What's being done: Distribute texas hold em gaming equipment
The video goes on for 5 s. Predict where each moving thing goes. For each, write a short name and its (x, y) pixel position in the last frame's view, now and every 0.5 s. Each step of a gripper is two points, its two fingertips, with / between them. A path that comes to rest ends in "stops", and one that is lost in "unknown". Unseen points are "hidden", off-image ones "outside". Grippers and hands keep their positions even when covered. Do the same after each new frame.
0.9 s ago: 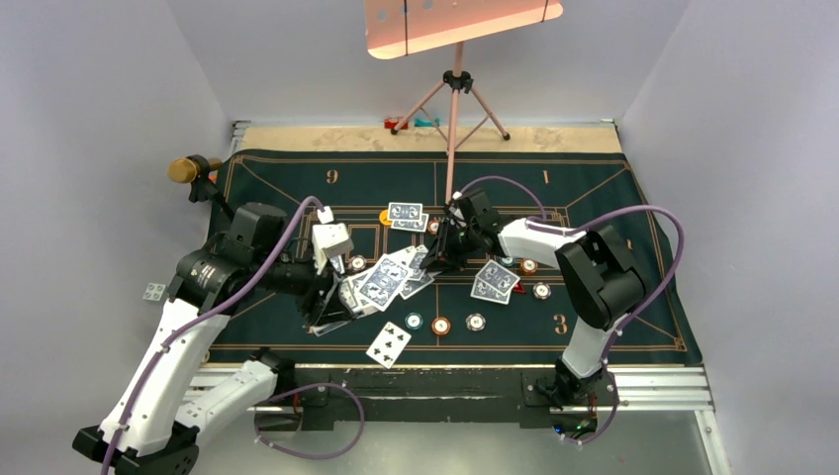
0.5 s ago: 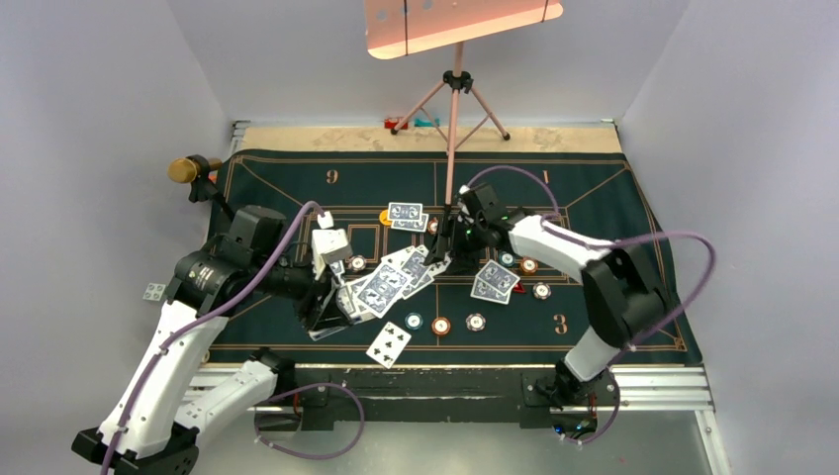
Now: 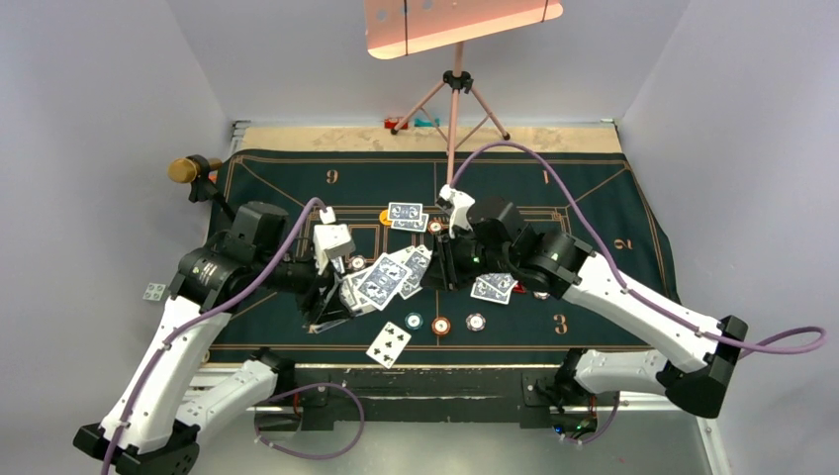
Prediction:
blue-backed playing card: (383, 281) (382, 273) (370, 269) (370, 275) (380, 291) (393, 310) (411, 332) (423, 341) (431, 350) stops
white playing card: (370, 289) (371, 282) (368, 280) (372, 285) (383, 299) (397, 316) (403, 337) (415, 346) (424, 356) stops
blue and white card box: (359, 293) (362, 287) (362, 287) (363, 292) (372, 303) (384, 316) (393, 334) (397, 340) (387, 336) stops
left gripper: (343, 315)/(351, 282) (346, 310)/(353, 277) (347, 310)/(353, 277) (348, 314)/(355, 281) (356, 321)/(366, 290) (365, 329)/(380, 300) (375, 342)/(393, 318) (384, 346)/(401, 324) (376, 335)/(391, 317) (323, 312)/(347, 292) (302, 271)/(320, 250)
right gripper: (431, 289)/(423, 279) (411, 298)/(403, 269) (399, 291)/(391, 257) (431, 302)/(419, 267) (454, 285)/(444, 257) (474, 260)/(467, 242) (477, 254)/(469, 239) (481, 250)/(470, 235) (486, 254)/(464, 240) (488, 257)/(460, 243) (523, 241)/(500, 230)

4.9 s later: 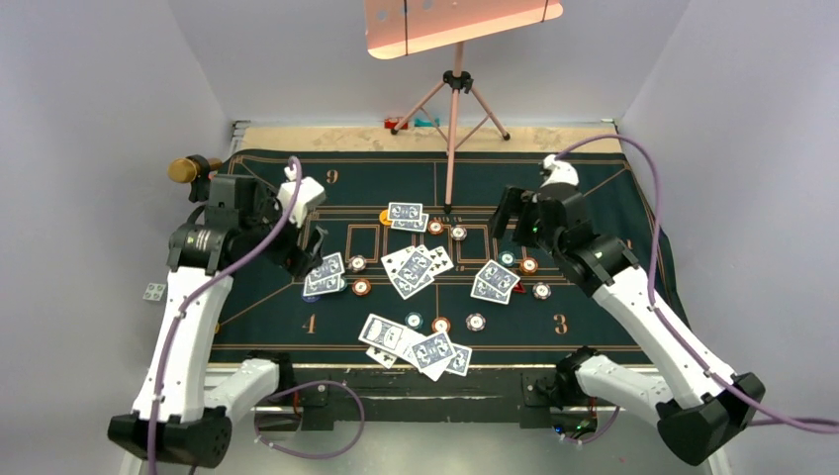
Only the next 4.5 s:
left gripper: (303, 274)/(321, 252) (296, 250)/(310, 238) (300, 248)/(312, 236) (304, 247)/(314, 234) (308, 248)/(318, 233) (312, 252)/(322, 236) (310, 259)/(321, 243) (298, 263)/(313, 249) (294, 252)/(309, 240) (294, 252)/(309, 240)
right gripper: (516, 243)/(493, 232) (572, 228)/(553, 211) (570, 231)/(553, 215) (568, 234)/(552, 218) (565, 236)/(551, 221) stops

